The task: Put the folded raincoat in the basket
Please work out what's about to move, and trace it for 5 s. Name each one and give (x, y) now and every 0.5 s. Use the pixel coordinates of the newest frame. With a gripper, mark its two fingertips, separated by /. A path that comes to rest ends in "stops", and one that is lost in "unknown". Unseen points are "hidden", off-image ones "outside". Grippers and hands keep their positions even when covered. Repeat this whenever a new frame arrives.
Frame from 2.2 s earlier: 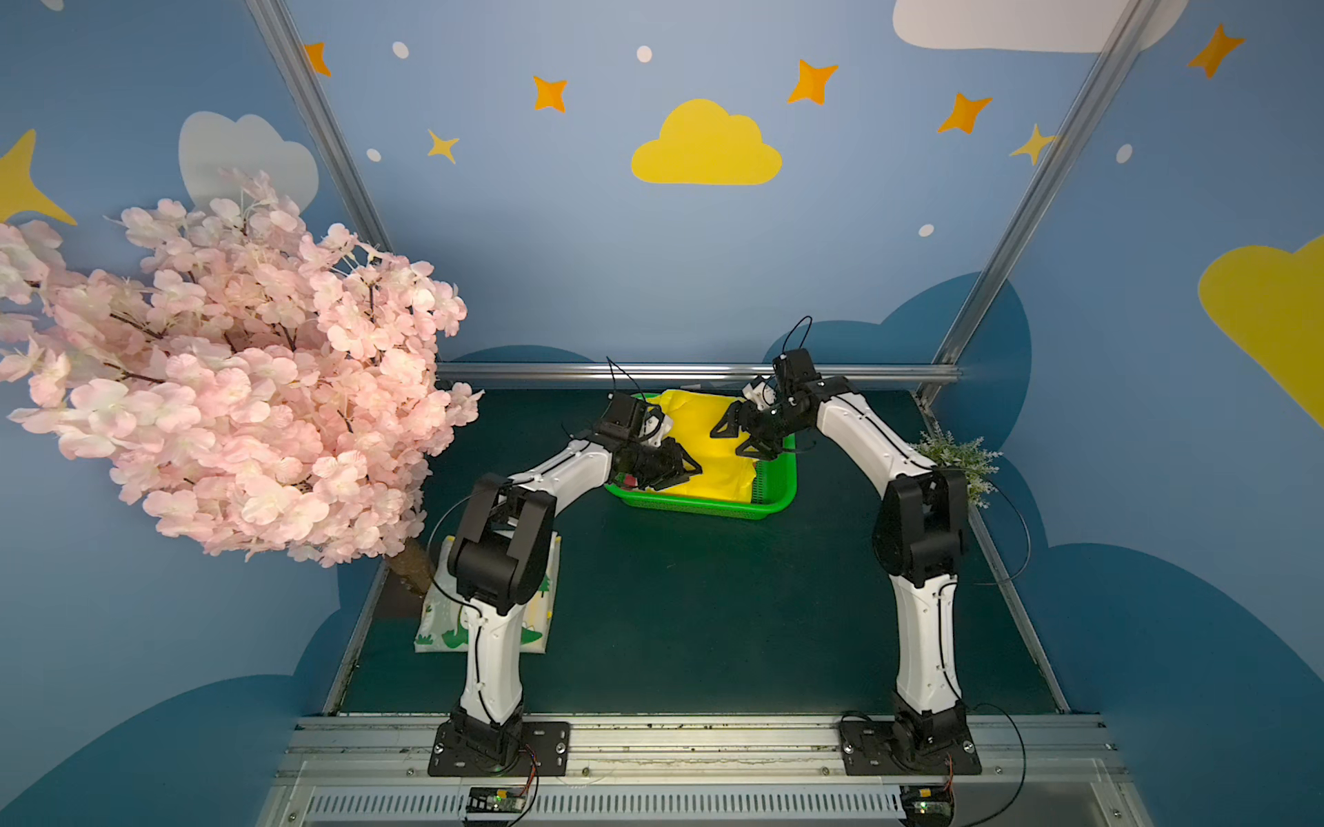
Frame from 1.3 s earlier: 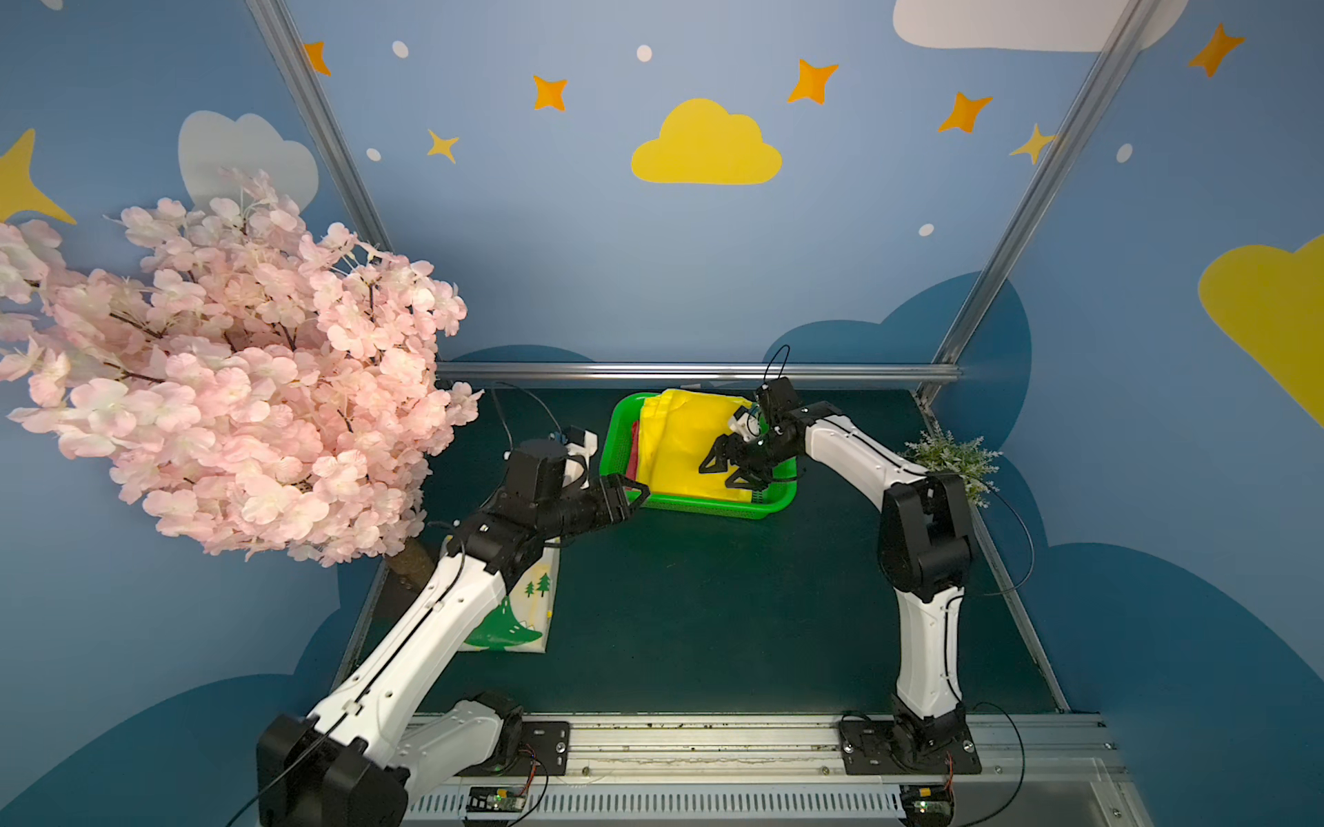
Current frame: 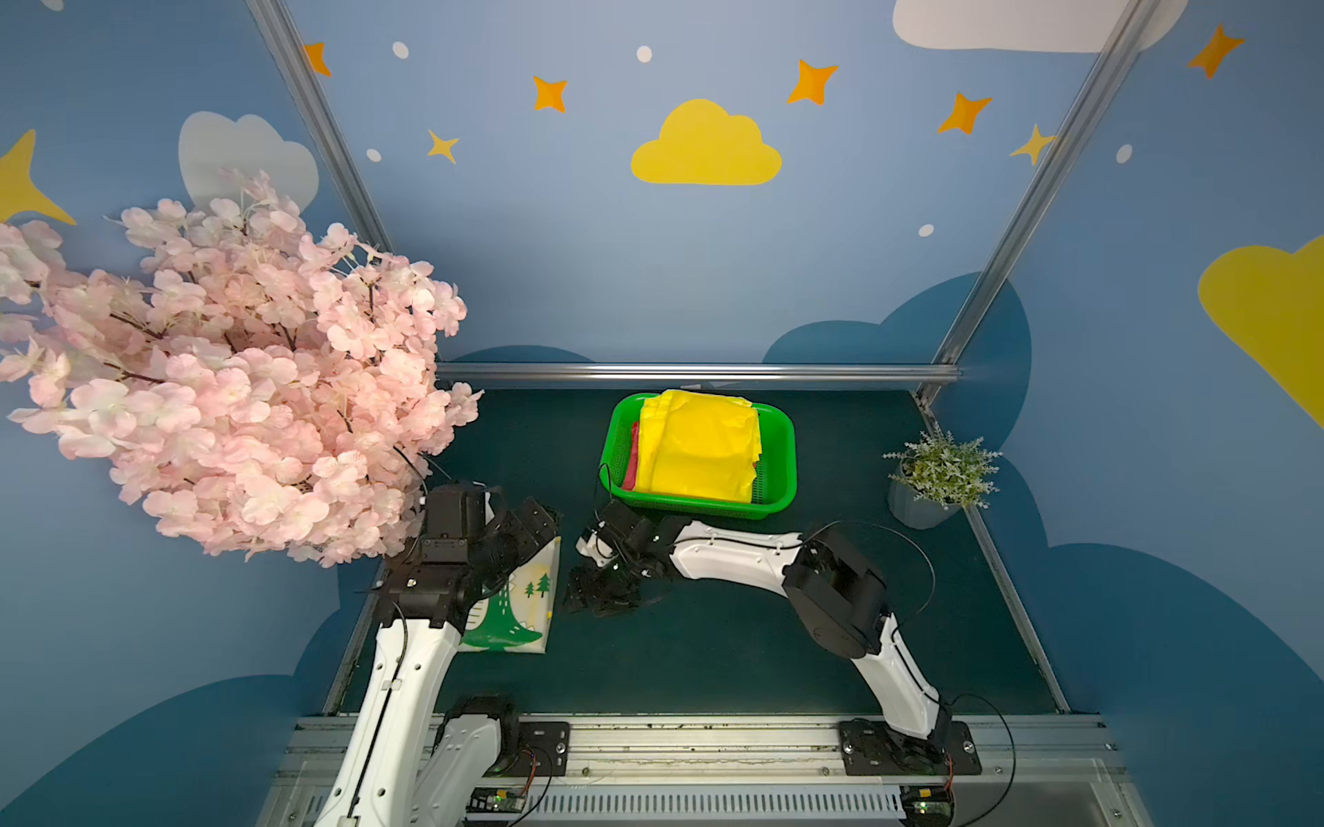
folded dinosaur-print raincoat: (490, 591) (490, 591) (496, 591) (583, 599) (664, 618) (675, 616) (676, 615) (679, 594) (689, 517) (697, 445) (696, 447)
left gripper: (559, 517)/(542, 546) (561, 511)/(544, 540) (563, 511)/(547, 541) (580, 530)/(564, 559) (618, 573)/(597, 592) (634, 599)/(617, 612) (630, 606)/(628, 611) (629, 583)/(627, 588) (642, 503)/(640, 508) (657, 428)/(655, 432) (658, 437)/(656, 441)
right gripper: (573, 579)/(567, 606) (545, 586)/(535, 608) (547, 606)/(545, 610) (633, 611)/(632, 616) (715, 633)/(715, 637) (726, 635)/(726, 639) (727, 635)/(727, 639) (735, 617)/(735, 622) (742, 545)/(742, 549) (740, 469)/(741, 474) (737, 466)/(739, 471)

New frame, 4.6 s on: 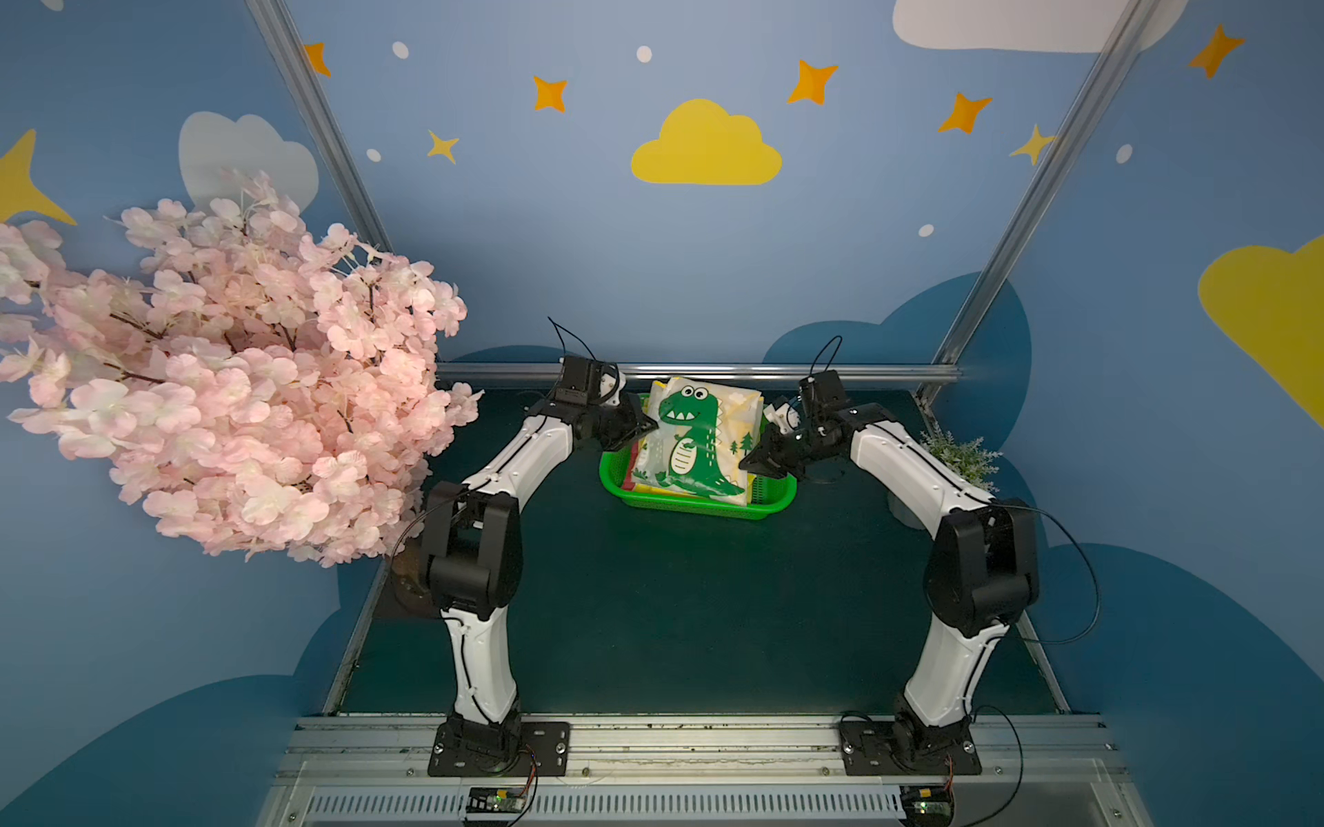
left gripper: (658, 424)/(656, 428) (658, 440)/(656, 445) (664, 426)/(645, 440) (690, 421)/(659, 442) (702, 438)/(665, 462) (705, 416)/(669, 439) (708, 407)/(672, 426) (721, 433)/(690, 457) (657, 506)/(640, 543) (615, 523)/(606, 557) (590, 521)/(584, 548)
right gripper: (739, 463)/(741, 467) (737, 467)/(739, 471) (738, 458)/(753, 471) (722, 430)/(741, 447) (709, 425)/(724, 442) (710, 433)/(724, 453) (708, 451)/(722, 469) (729, 447)/(756, 467) (795, 482)/(812, 510) (819, 499)/(828, 527) (828, 504)/(833, 529)

